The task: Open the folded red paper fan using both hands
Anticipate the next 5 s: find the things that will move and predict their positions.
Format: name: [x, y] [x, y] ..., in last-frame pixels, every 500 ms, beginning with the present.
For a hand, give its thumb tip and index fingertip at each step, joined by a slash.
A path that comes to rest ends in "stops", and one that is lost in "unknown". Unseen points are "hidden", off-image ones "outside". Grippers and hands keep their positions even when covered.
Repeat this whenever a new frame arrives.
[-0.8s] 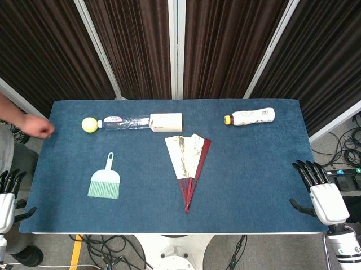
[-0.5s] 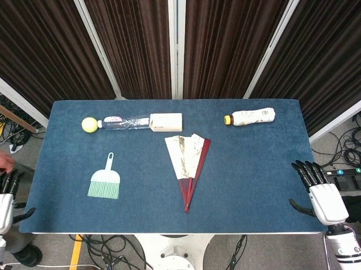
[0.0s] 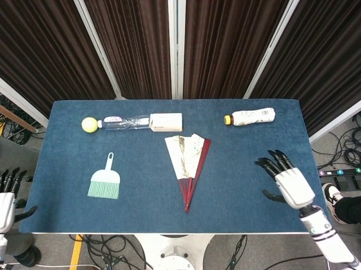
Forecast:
red paper folding fan: [188, 163] [188, 163] [188, 163] [182, 161] [180, 160] [173, 158] [159, 155] [147, 156] [143, 153] [143, 149] [159, 145]
left robot hand: [37, 207]/[26, 171] [39, 205]/[29, 169] [39, 206]/[28, 170] [41, 206]/[30, 169] [59, 192]/[51, 154] [98, 180]/[95, 142] [133, 173]/[133, 139] [146, 169]/[146, 145] [136, 160]/[140, 146] [130, 156]/[128, 148] [111, 157]/[109, 148]
right robot hand: [263, 191]/[255, 163] [213, 178]/[204, 156] [201, 173]/[195, 157] [195, 172]/[188, 161] [189, 163]/[182, 155] [180, 155]/[173, 148] [166, 150]/[159, 143] [155, 150]/[146, 143] [152, 150]/[145, 142] [157, 150]/[151, 142] [180, 153]/[172, 144]

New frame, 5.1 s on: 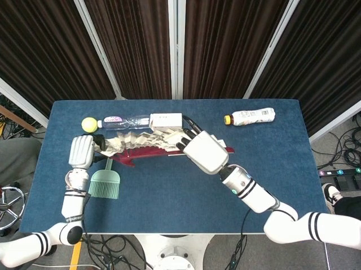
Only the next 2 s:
red paper folding fan: [163, 145] [167, 144] [177, 146] [178, 163] [181, 171]
left robot hand: [107, 157]/[104, 148] [104, 156]/[103, 146] [109, 159]/[111, 147] [122, 169]/[130, 141] [124, 178]/[134, 144]
right robot hand: [185, 154]/[177, 145] [196, 160]/[190, 151] [212, 166]/[205, 156] [227, 181]/[210, 155] [240, 188]/[221, 154]

